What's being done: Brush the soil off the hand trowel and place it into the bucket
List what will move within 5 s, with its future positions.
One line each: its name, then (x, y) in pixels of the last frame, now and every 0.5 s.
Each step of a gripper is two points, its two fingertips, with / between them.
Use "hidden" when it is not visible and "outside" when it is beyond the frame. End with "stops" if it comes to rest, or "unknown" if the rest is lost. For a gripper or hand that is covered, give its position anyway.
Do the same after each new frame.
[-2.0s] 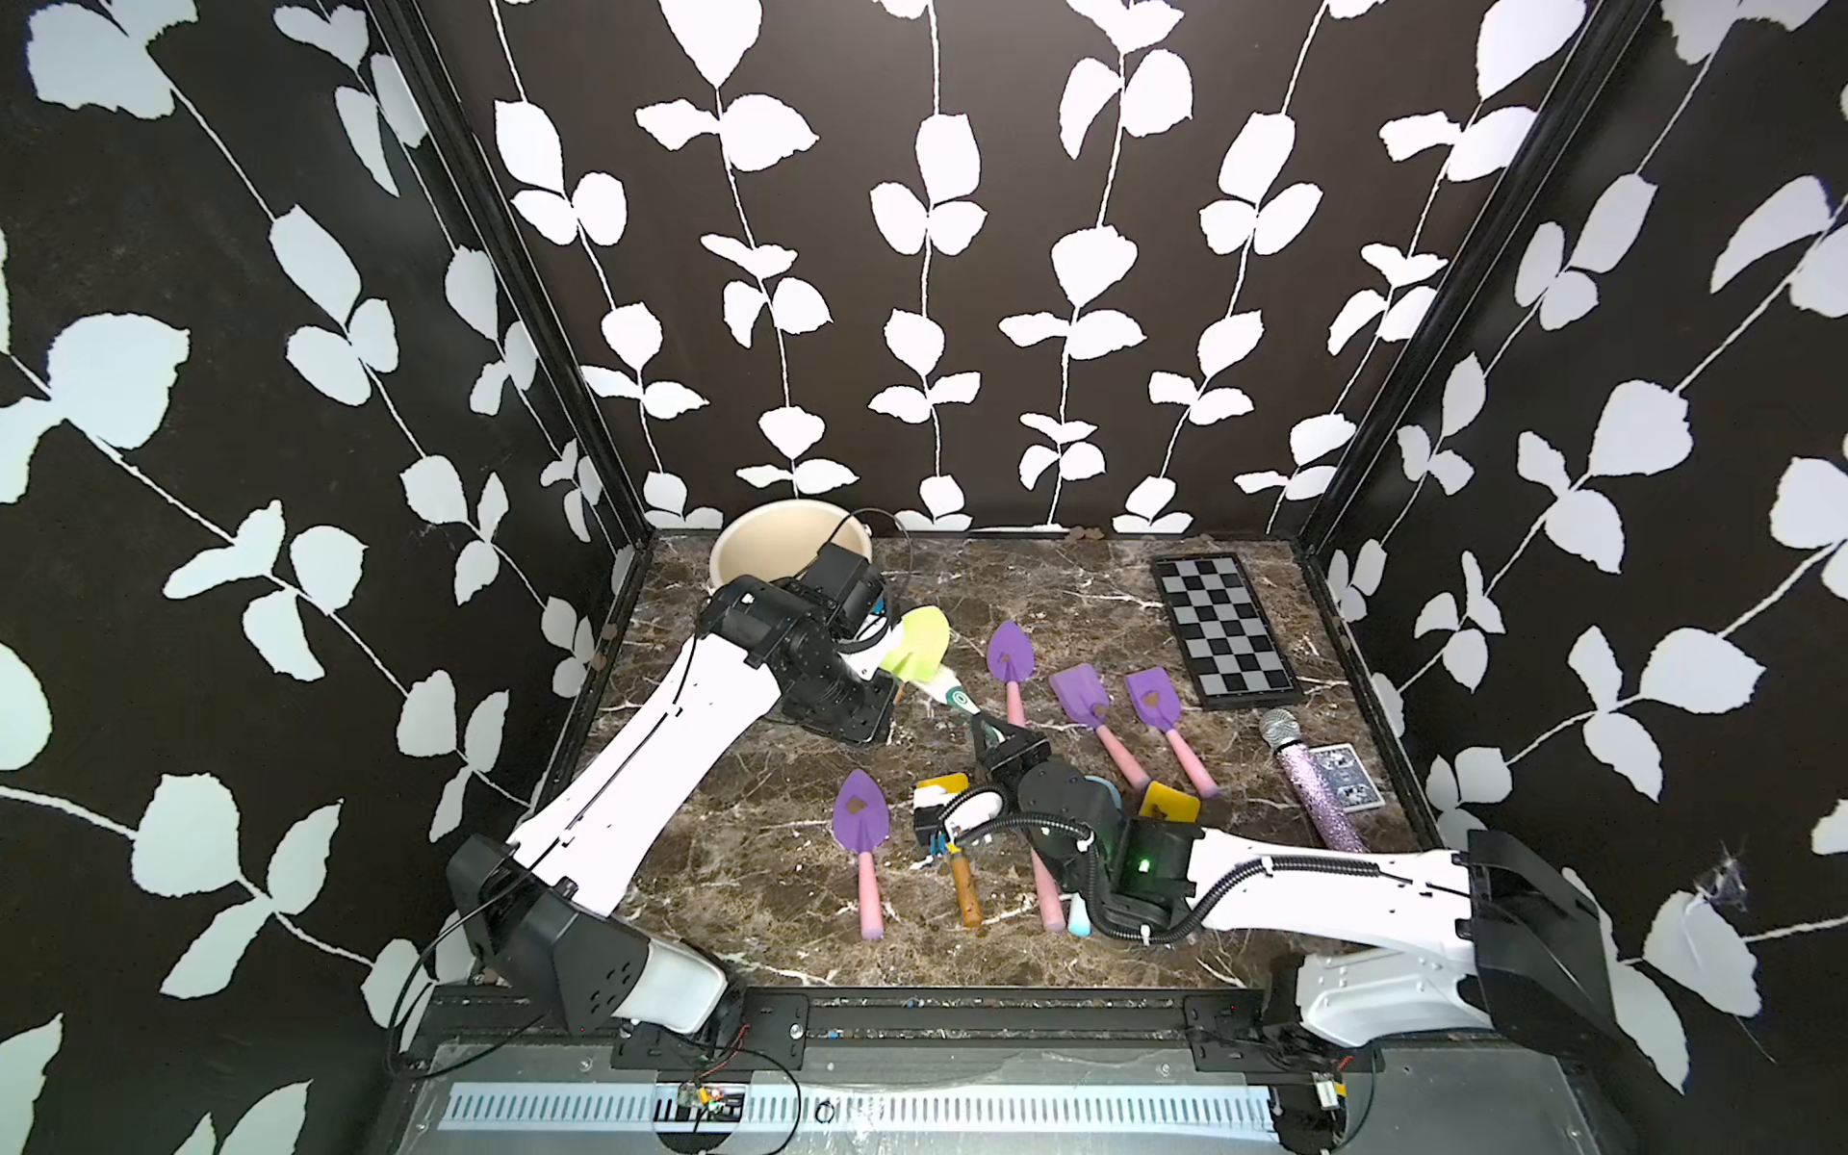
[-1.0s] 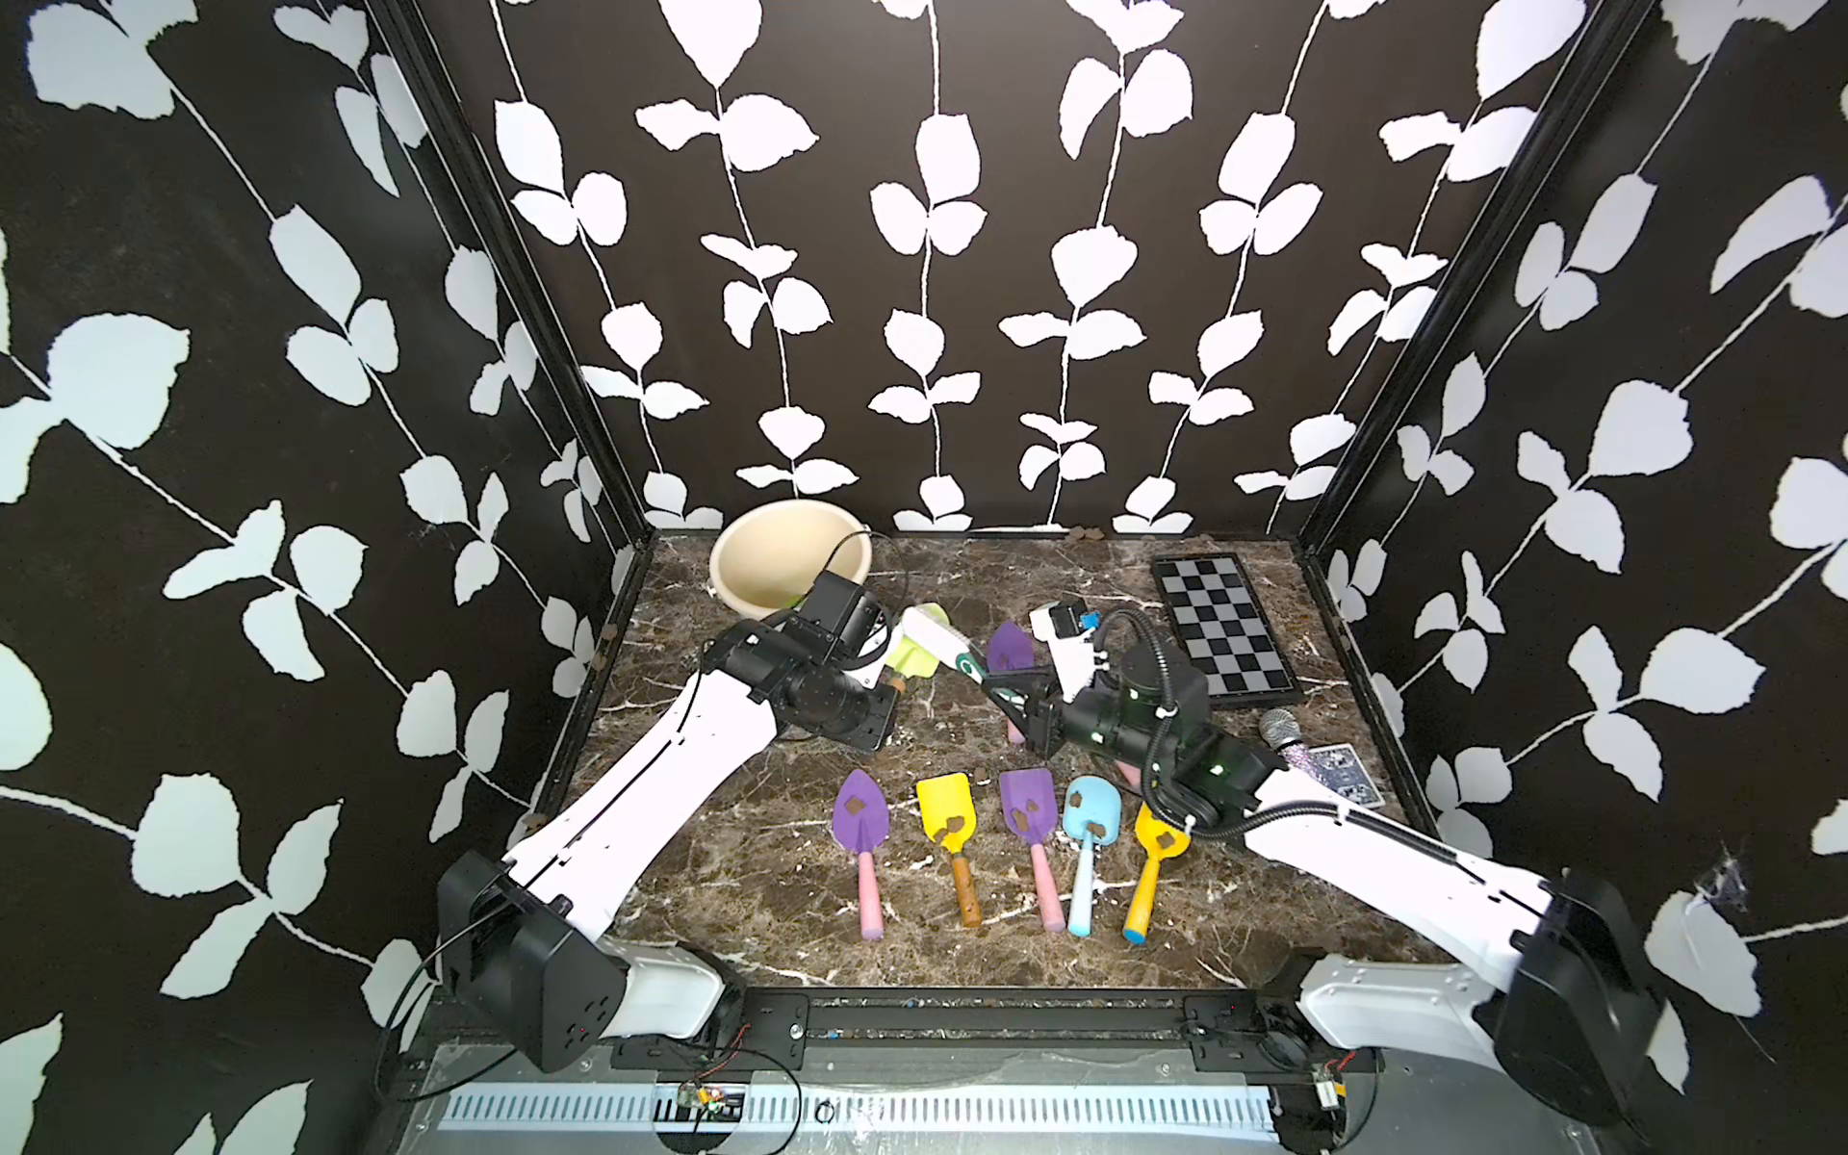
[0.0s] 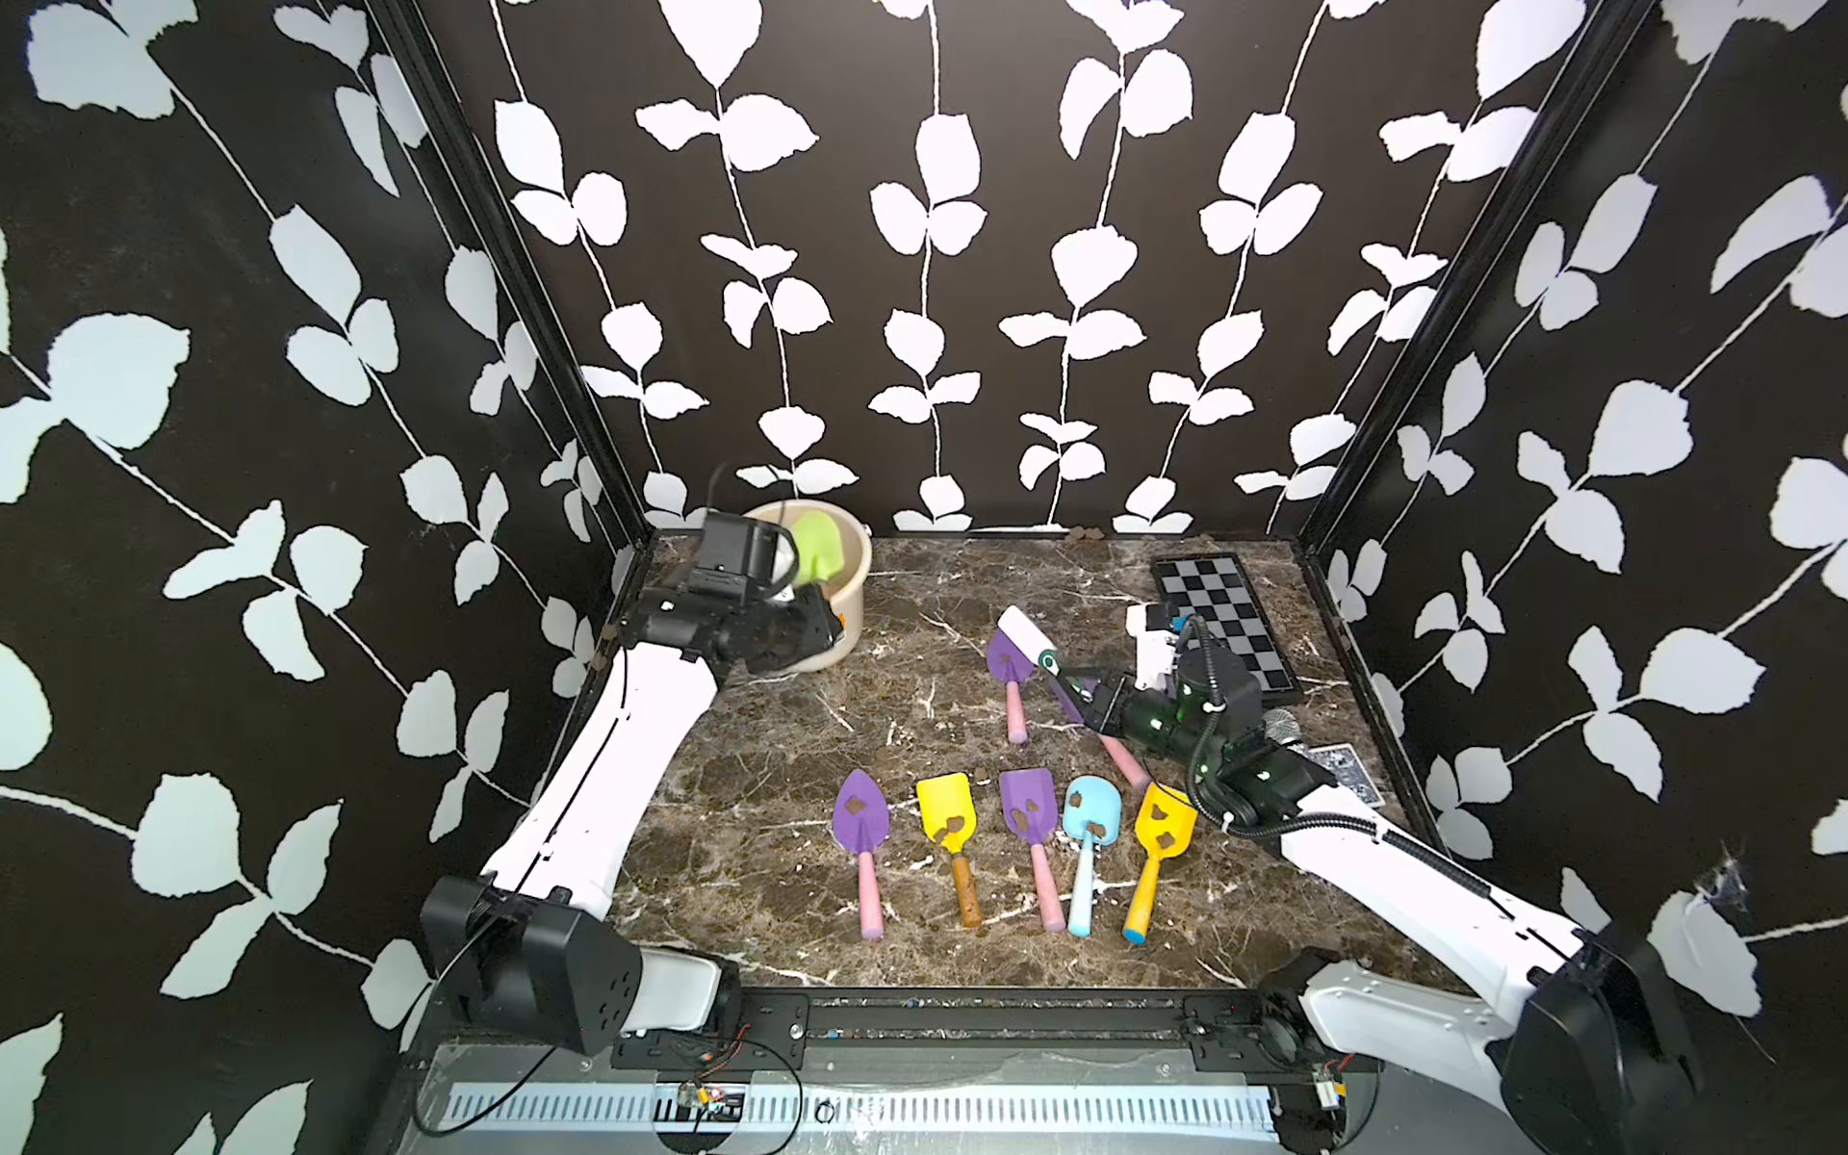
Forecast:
white brush with green handle: (1051, 667) (1054, 690) (1057, 692) (1060, 693) (1060, 693) (1060, 693) (1060, 693) (1052, 692) (1039, 689) (1027, 689) (1024, 697)
pointed purple trowel with pink handle: (863, 849) (863, 849) (863, 849) (863, 849) (863, 849) (863, 849) (864, 849) (884, 824) (916, 779) (940, 743) (931, 745)
robot's left gripper: (827, 635)/(840, 629) (826, 587)/(834, 575) (845, 585)/(850, 569) (830, 578)/(845, 545) (825, 675)/(851, 659) (858, 879)/(891, 872) (852, 911)/(891, 901) (859, 913)/(878, 909) (871, 851)/(889, 853) (904, 780)/(918, 790) (896, 774)/(911, 782)
robot's right gripper: (1059, 675)/(1063, 676) (1058, 697)/(1062, 698) (1061, 700)/(1064, 701) (1064, 699)/(1068, 701) (1065, 698)/(1069, 699) (1065, 700)/(1069, 701) (1067, 701)/(1070, 702) (1068, 698)/(1071, 700) (1061, 699)/(1065, 701) (1039, 699)/(1041, 699) (1015, 719)/(1017, 720)

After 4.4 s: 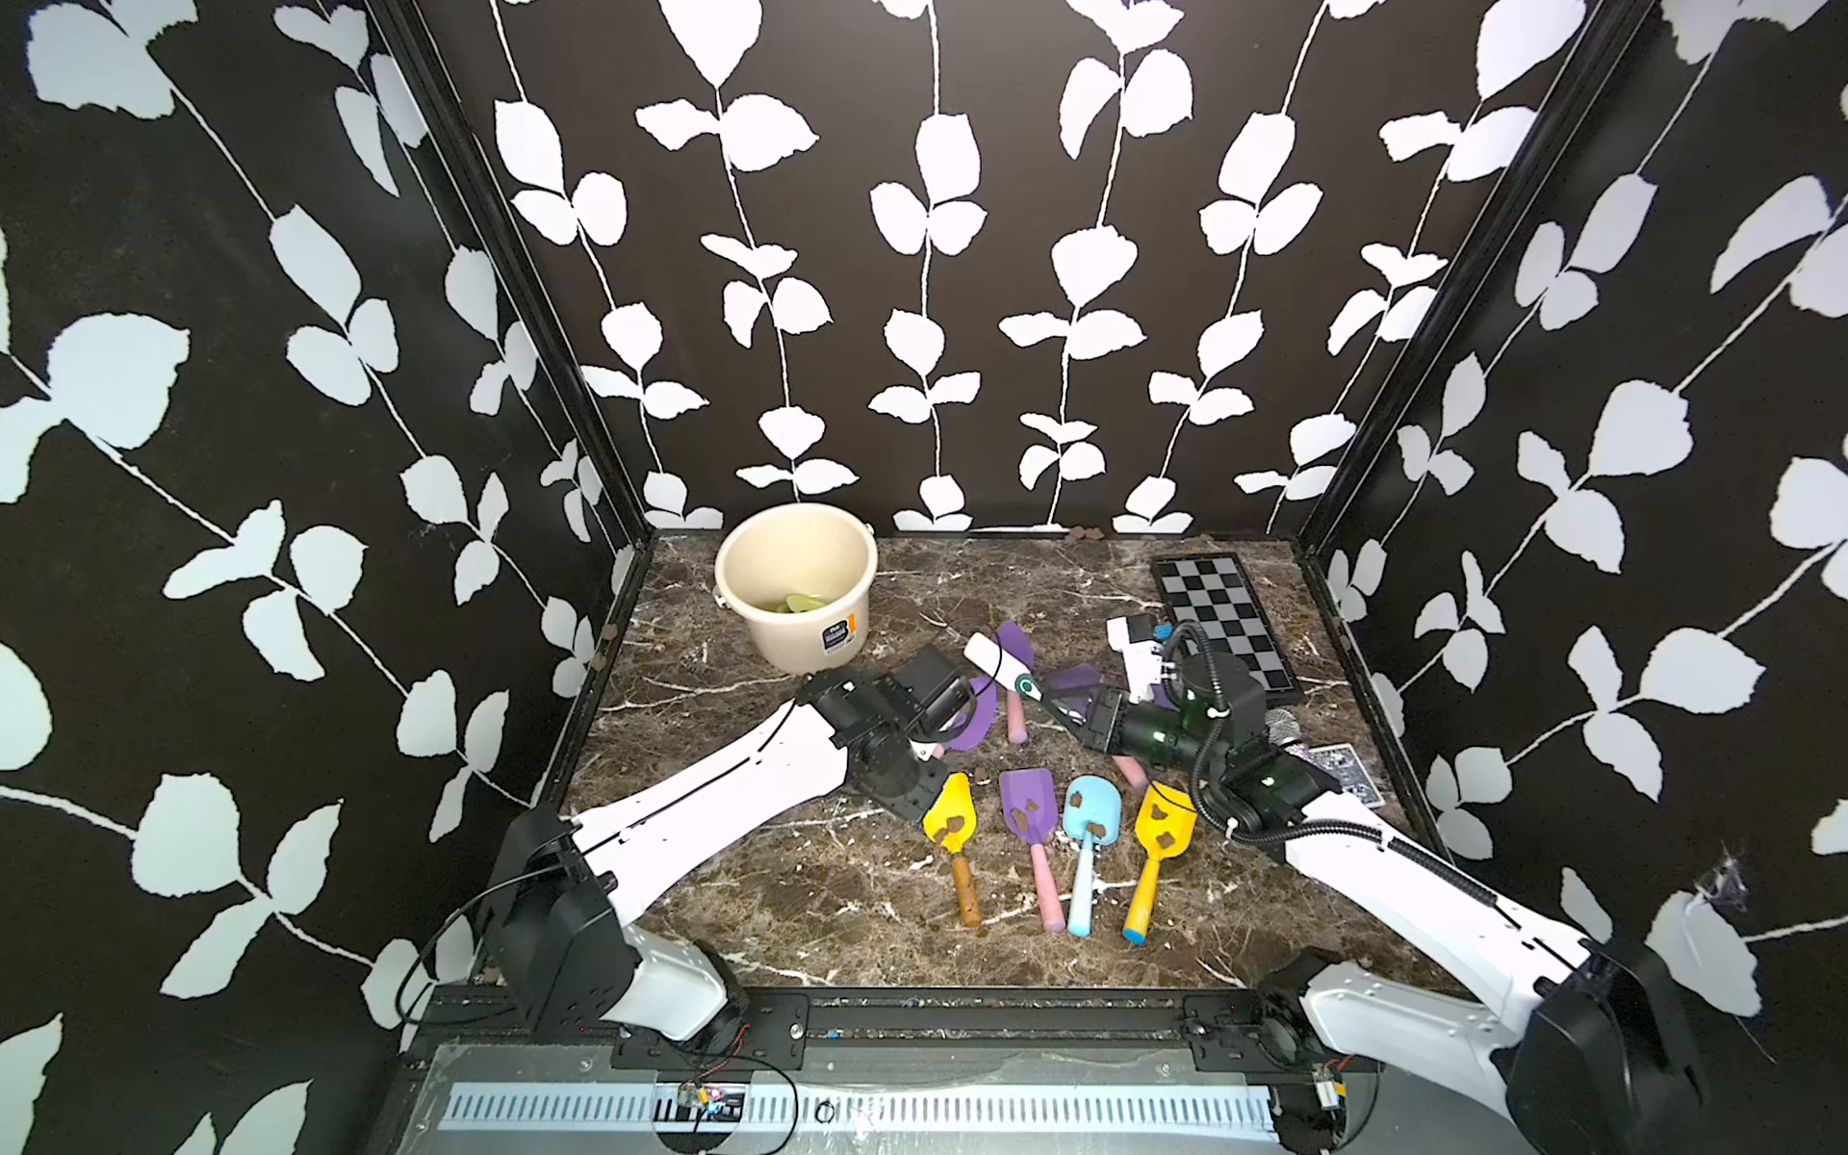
white brush with green handle: (1028, 687) (1024, 696) (1021, 704) (1008, 721) (1003, 739) (1008, 736) (1014, 725) (1030, 725) (973, 755) (974, 731) (982, 728)
pointed purple trowel with pink handle: (941, 742) (933, 744) (924, 747) (920, 751) (915, 757) (910, 752) (902, 736) (889, 712) (887, 725) stops
robot's left gripper: (901, 788)/(916, 796) (899, 775)/(913, 784) (890, 784)/(905, 792) (884, 794)/(898, 802) (873, 796)/(888, 805) (871, 794)/(885, 803) (871, 782)/(886, 790) (862, 756)/(878, 761) (855, 775)/(872, 780) stops
robot's right gripper: (1043, 699)/(1045, 700) (1020, 712)/(1023, 712) (1018, 718)/(1021, 718) (1013, 721)/(1015, 722) (1009, 747)/(1012, 748) (1021, 741)/(1024, 741) (1030, 734)/(1033, 735) (1053, 745)/(1057, 741) (982, 791)/(983, 784) (973, 764)/(972, 759) (1012, 740)/(1012, 734)

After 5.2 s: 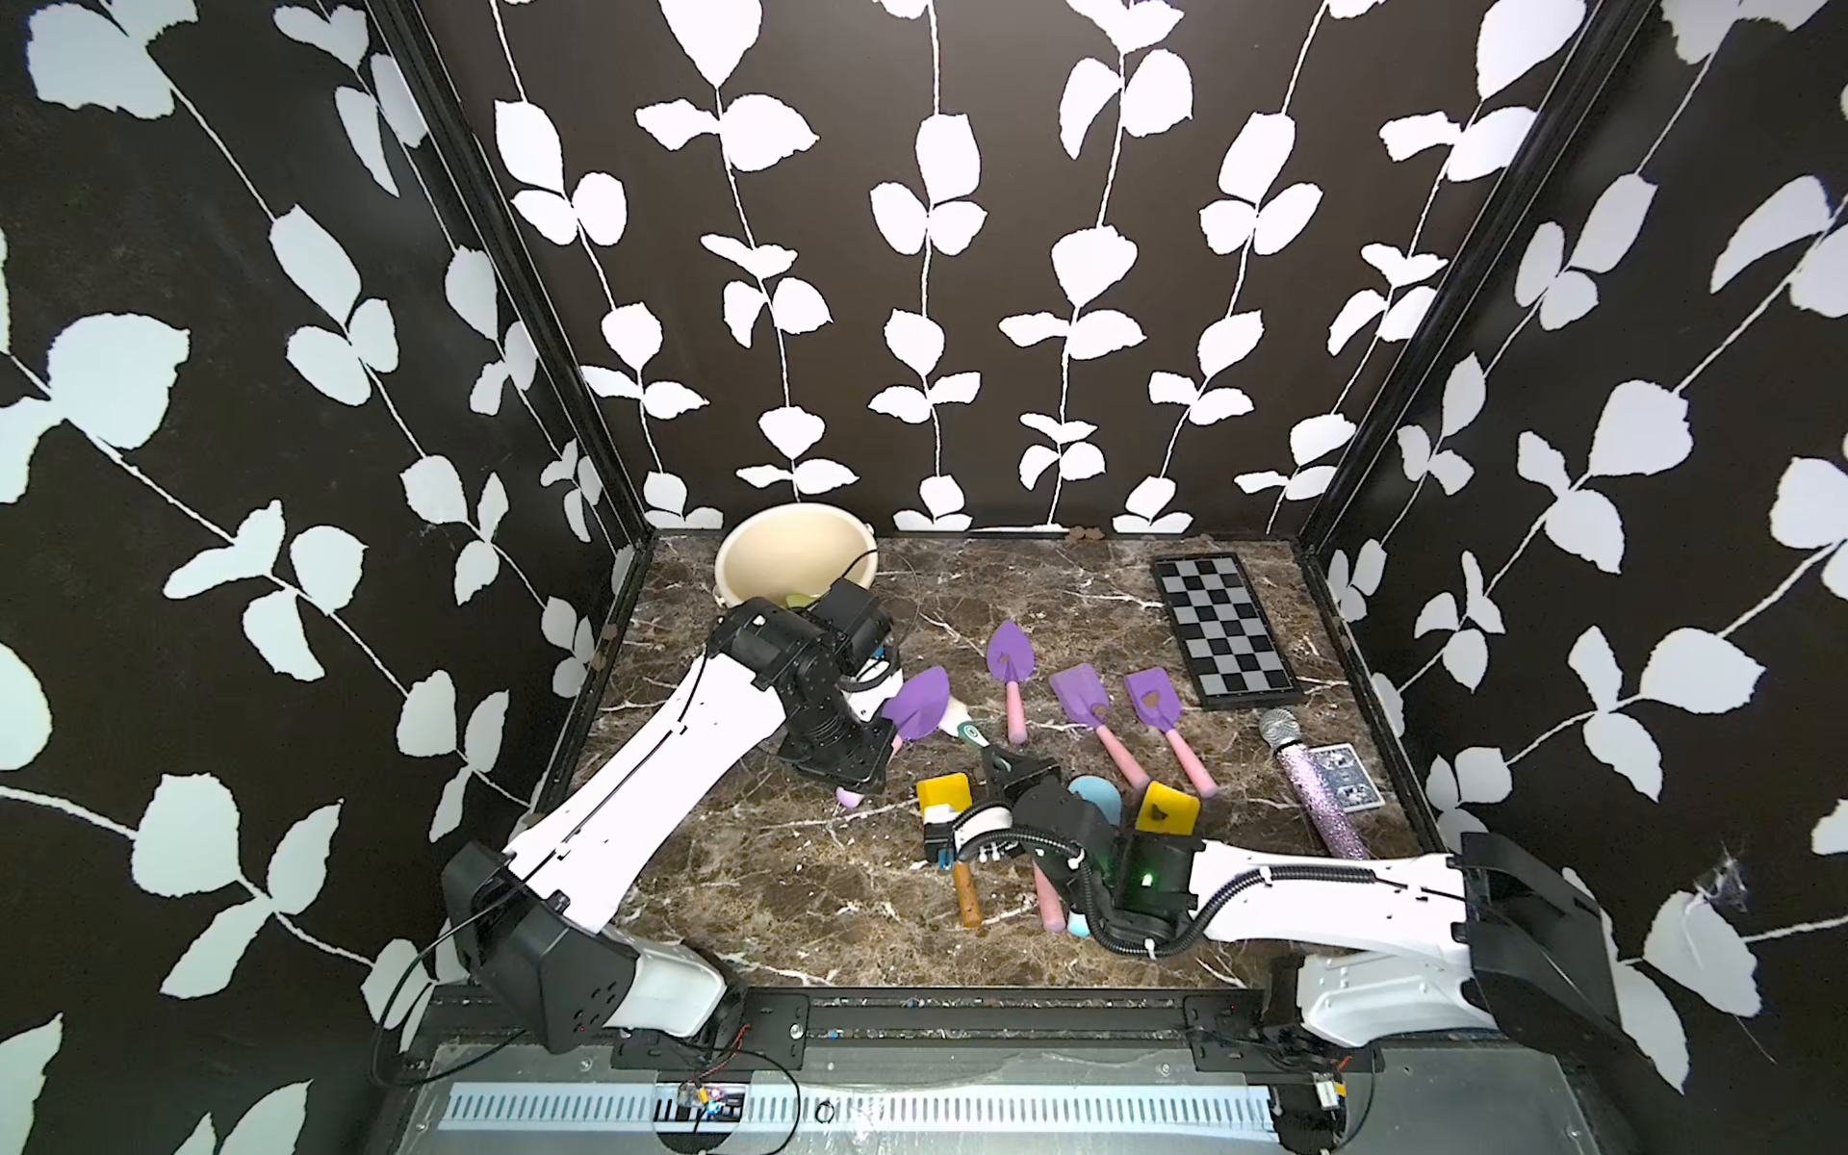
white brush with green handle: (979, 739) (1000, 696) (996, 674) (971, 681) (1017, 678) (1055, 677) (1059, 681) (1068, 690) (1068, 690) (1071, 692) (1090, 695)
pointed purple trowel with pink handle: (895, 733) (897, 733) (896, 728) (893, 703) (897, 640) (891, 587) (843, 575) (840, 575) hidden hidden (808, 603)
robot's left gripper: (863, 784)/(880, 788) (869, 780)/(886, 784) (868, 788)/(884, 792) (870, 764)/(886, 768) (867, 762)/(882, 766) (872, 618)/(888, 613) (861, 592)/(869, 578) (873, 581)/(875, 566) (870, 576)/(875, 539) (881, 613)/(910, 589) (967, 705)/(1012, 705)
robot's right gripper: (986, 756)/(986, 751) (995, 731)/(995, 726) (1023, 662)/(1028, 657) (966, 698)/(969, 696) (1024, 681)/(1027, 681) (1063, 695)/(1066, 696) (1069, 692)/(1073, 693) (1076, 700)/(1079, 701) (1078, 699)/(1082, 700) (1077, 701)/(1081, 702) (1093, 706)/(1097, 707)

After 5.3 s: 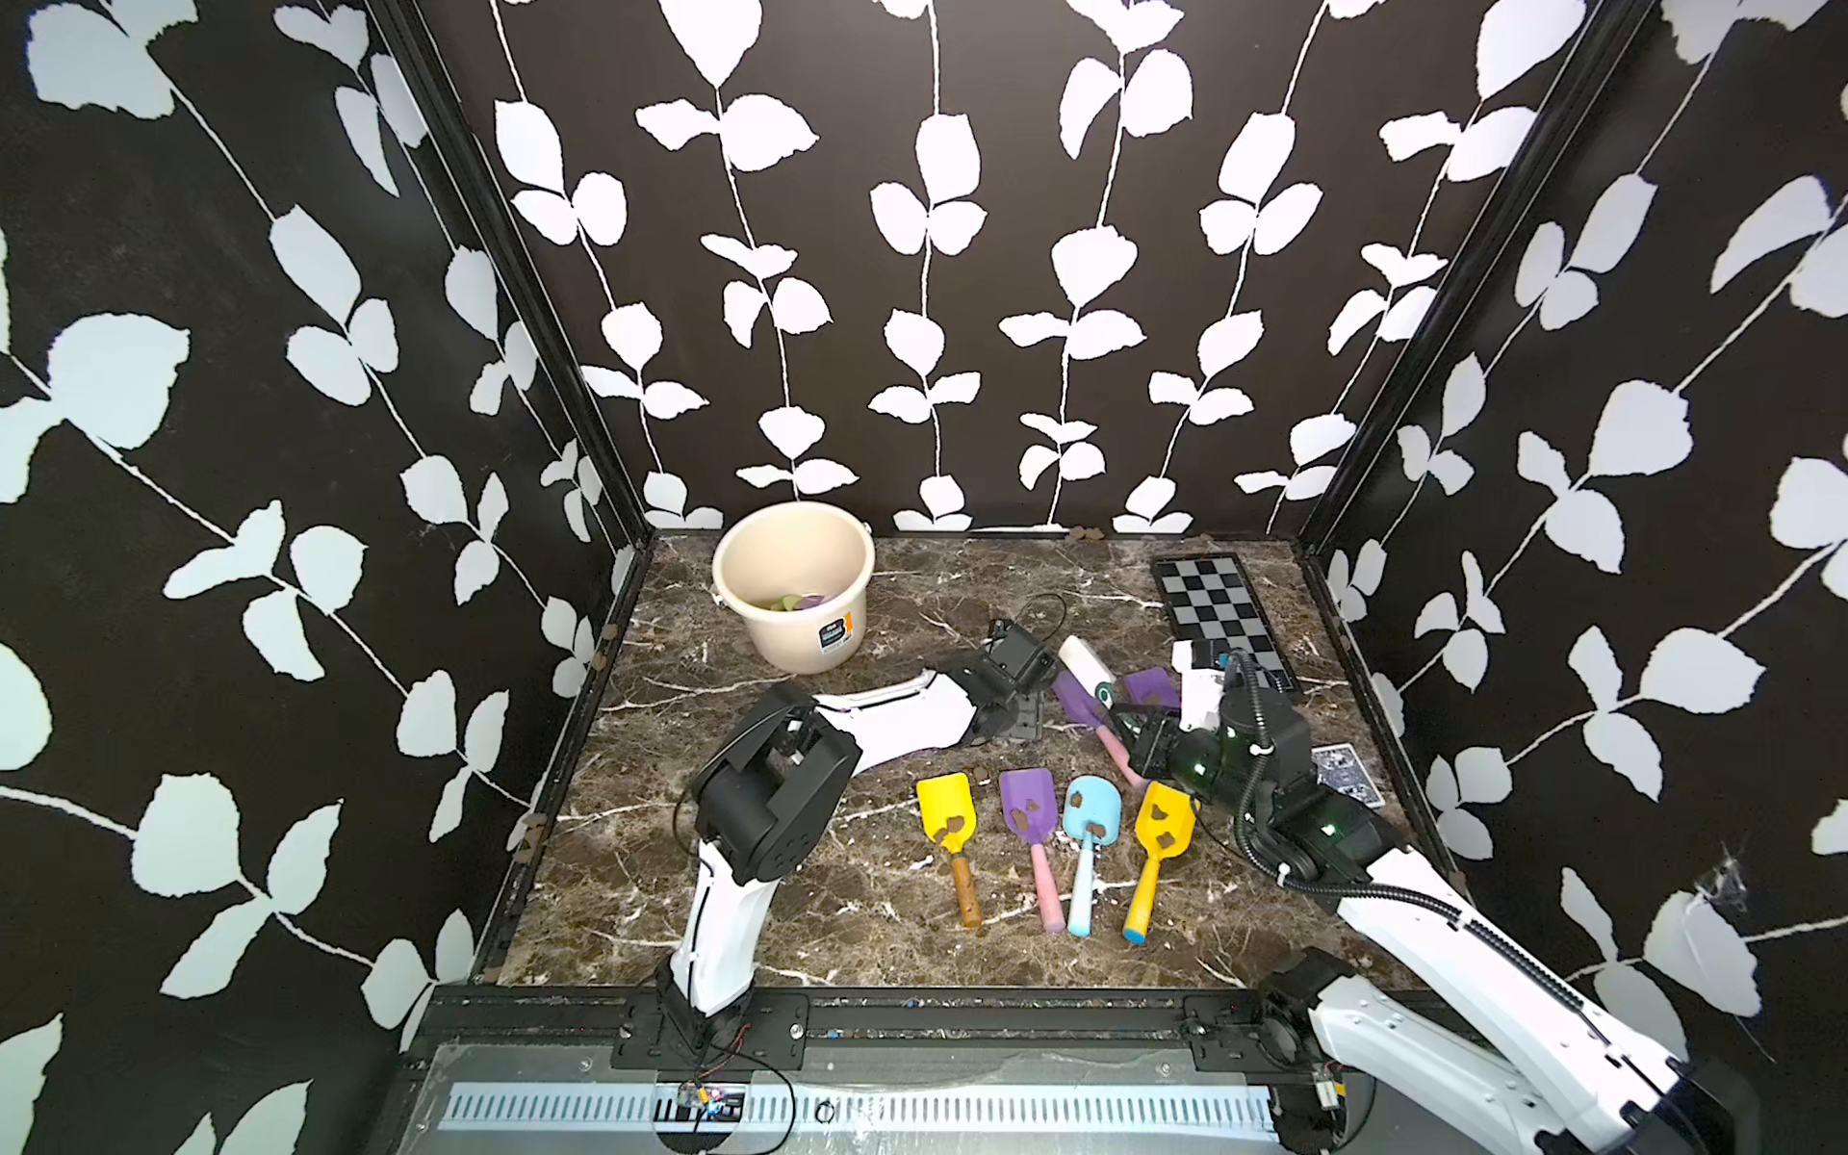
white brush with green handle: (1109, 696) (1114, 706) (1080, 707) (1041, 707) (1016, 719) (1010, 745) (1006, 755) (1010, 753) (1024, 740) (1028, 721) (1061, 705)
pointed purple trowel with pink handle: hidden (1013, 673) (987, 703) (957, 738) (938, 760) (932, 766) (930, 764) (929, 760) (928, 761) (929, 753) (925, 741)
robot's left gripper: (985, 710)/(1030, 712) (991, 719)/(1012, 721) (987, 728)/(1003, 731) (939, 770)/(954, 776) (902, 801)/(918, 808) (901, 800)/(917, 807) (900, 802)/(915, 809) (902, 793)/(917, 800) (901, 793)/(916, 801) (905, 787)/(920, 794) (898, 776)/(913, 782)
robot's right gripper: (1113, 708)/(1118, 709) (1117, 717)/(1122, 718) (1113, 718)/(1118, 719) (1074, 708)/(1077, 709) (1017, 741)/(1019, 742) (1017, 757)/(1019, 758) (1055, 739)/(1058, 740) (1021, 763)/(1023, 764) (1052, 741)/(1056, 742) (1009, 744)/(1011, 745) (1056, 729)/(1058, 731)

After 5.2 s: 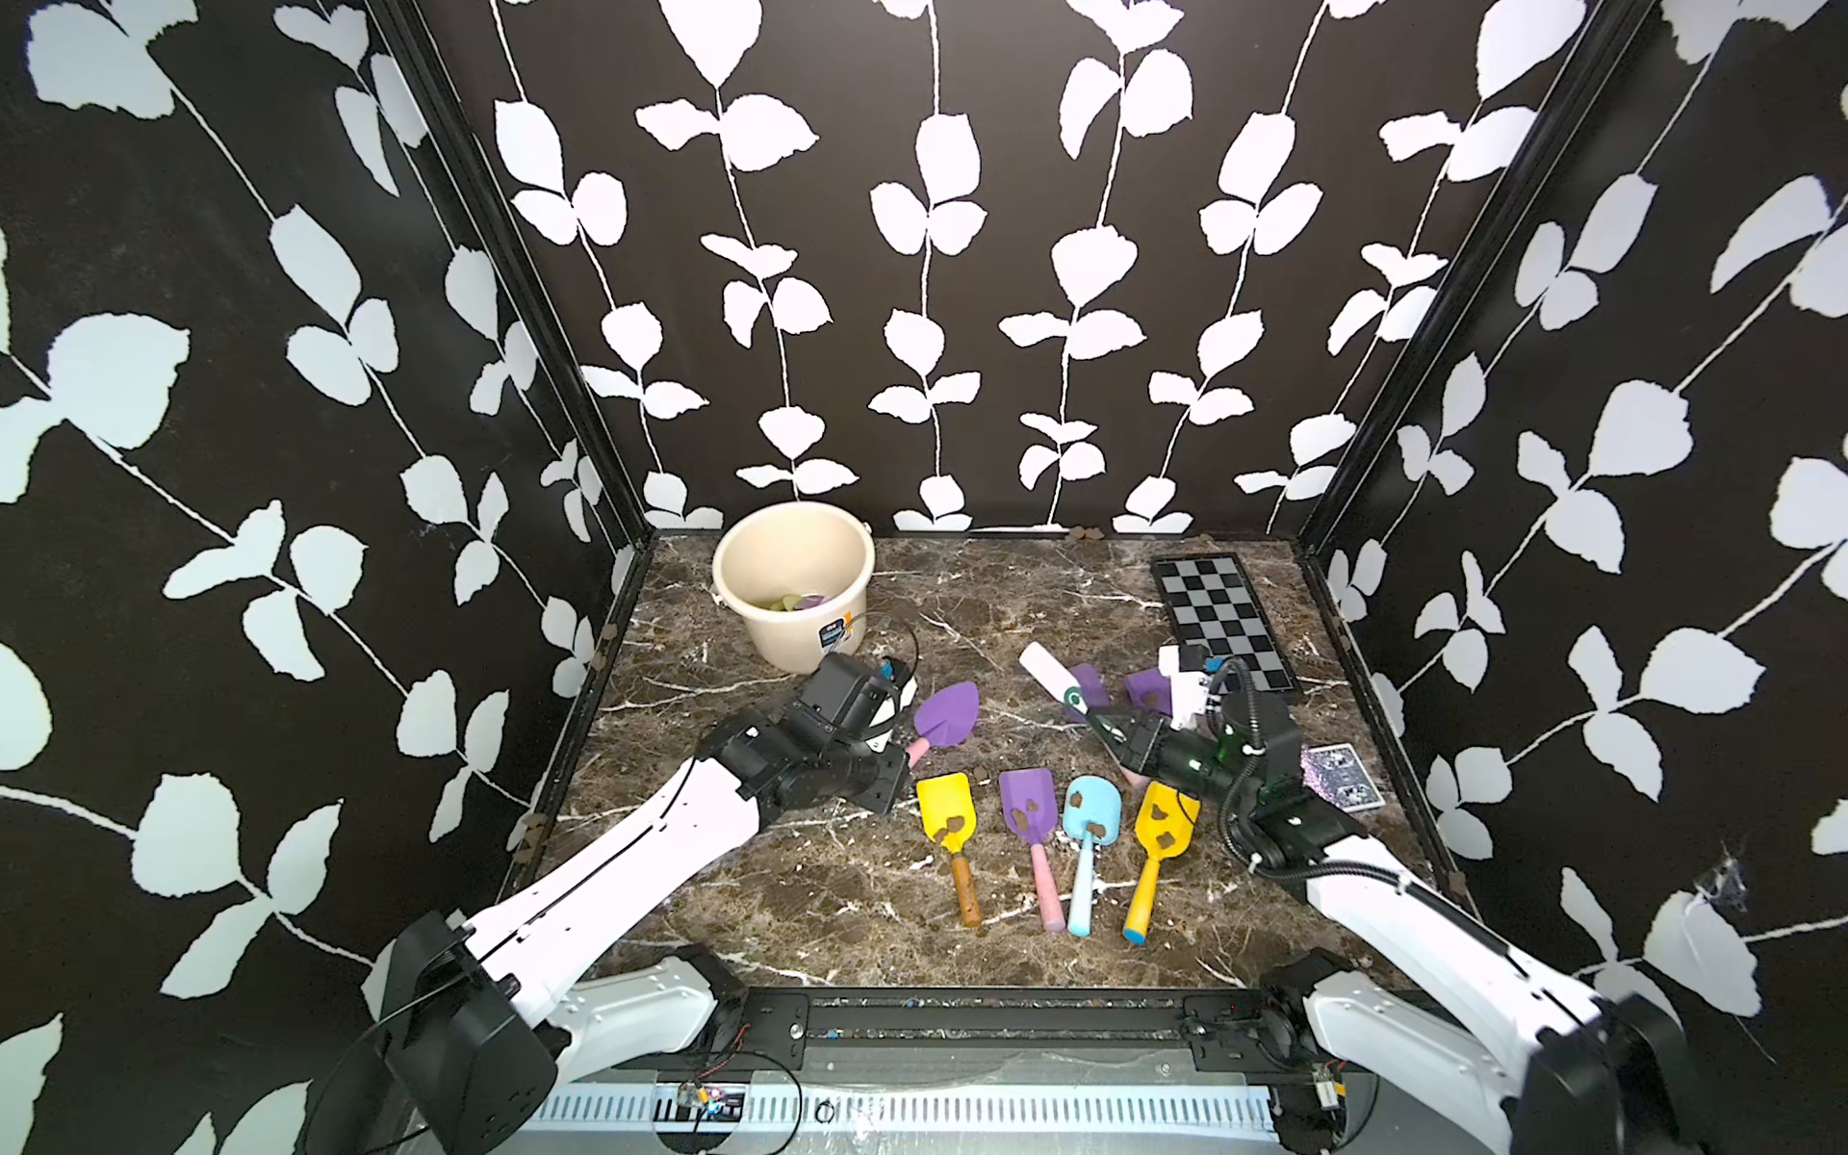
white brush with green handle: (1074, 699) (994, 749) (960, 759) (977, 724) (968, 740) (969, 730) (1013, 673) (960, 678) (942, 687) (1016, 668) (1049, 674)
pointed purple trowel with pink handle: (924, 736) (917, 695) (895, 724) (892, 712) (890, 711) (891, 712) (884, 705) (884, 705) (881, 707) (885, 644) (829, 569)
robot's left gripper: (888, 767)/(904, 773) (877, 730)/(894, 735) (859, 756)/(876, 759) (854, 755)/(871, 757) (856, 755)/(874, 755) (858, 757)/(875, 757) (849, 748)/(866, 749) (854, 744)/(871, 746) (852, 743)/(869, 745) (852, 723)/(868, 724) (842, 591)/(855, 580)
robot's right gripper: (1088, 714)/(1091, 714) (1003, 772)/(1006, 766) (978, 777)/(979, 771) (1007, 725)/(1008, 719) (969, 764)/(969, 759) (969, 739)/(968, 735) (1022, 697)/(1025, 691) (975, 689)/(979, 686) (951, 693)/(954, 694) (1039, 660)/(1042, 662) (1054, 688)/(1058, 690)

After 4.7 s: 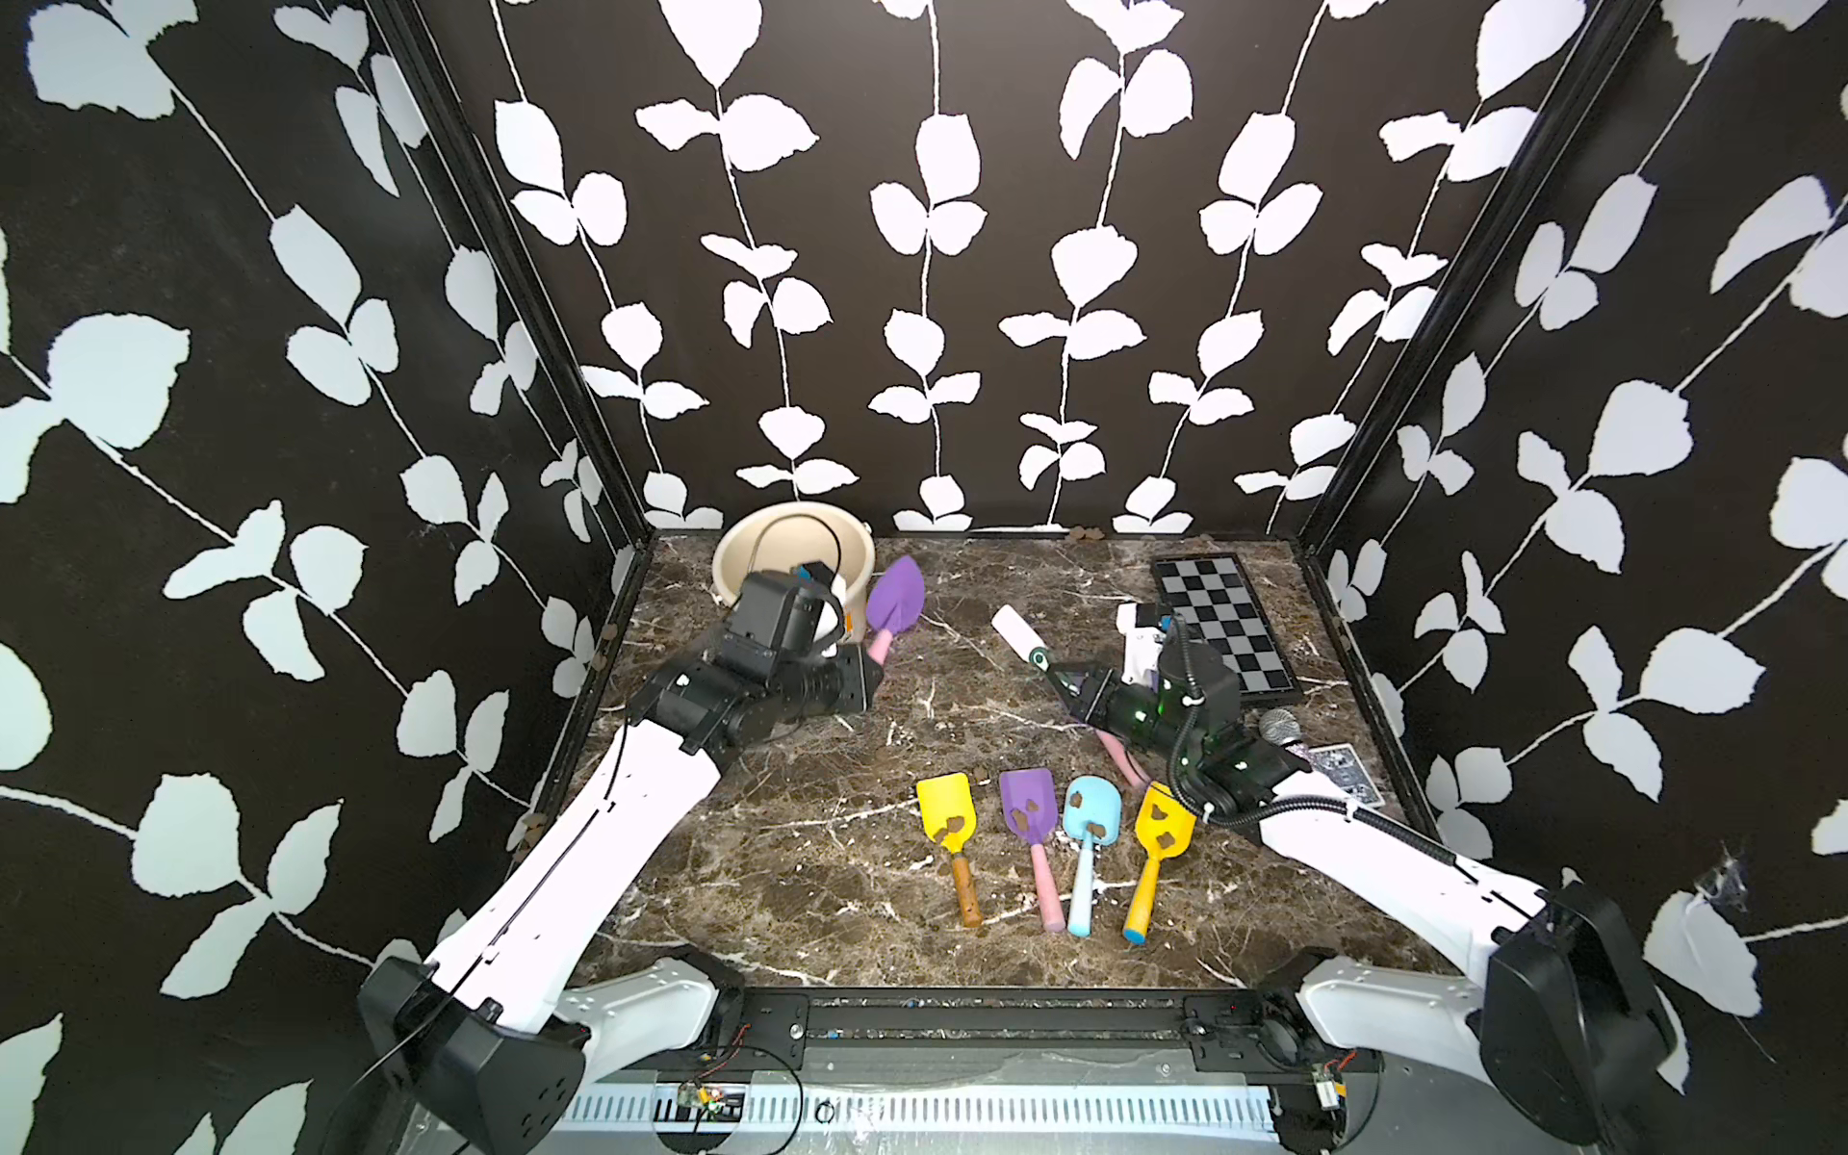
white brush with green handle: (1042, 661) (1051, 679) (1057, 681) (1063, 681) (1067, 681) (1074, 681) (1082, 681) (1083, 687) (1080, 690) (1076, 694) (1040, 721)
pointed purple trowel with pink handle: (886, 621) (807, 550) (826, 572) (823, 586) (826, 592) hidden (826, 595) stops
yellow shovel with wooden handle: (953, 840) (953, 840) (953, 840) (953, 840) (953, 840) (953, 840) (954, 840) (950, 833) (940, 822) (931, 810) (915, 800)
robot's left gripper: (860, 674)/(877, 671) (830, 588)/(840, 574) (832, 584)/(836, 569) (834, 591)/(841, 562) (831, 569)/(849, 541) (908, 723)/(936, 711) (946, 860)/(977, 852) (949, 899)/(984, 891) (959, 907)/(974, 903) (945, 891)/(961, 891) (875, 839)/(889, 843)
robot's right gripper: (1048, 670)/(1051, 672) (1056, 688)/(1059, 690) (1059, 690)/(1063, 692) (1068, 690)/(1071, 692) (1072, 688)/(1076, 690) (1081, 688)/(1084, 689) (1087, 690)/(1091, 691) (1092, 694)/(1096, 696) (1095, 697)/(1099, 698) (1091, 699)/(1096, 700) (1053, 724)/(1057, 724)

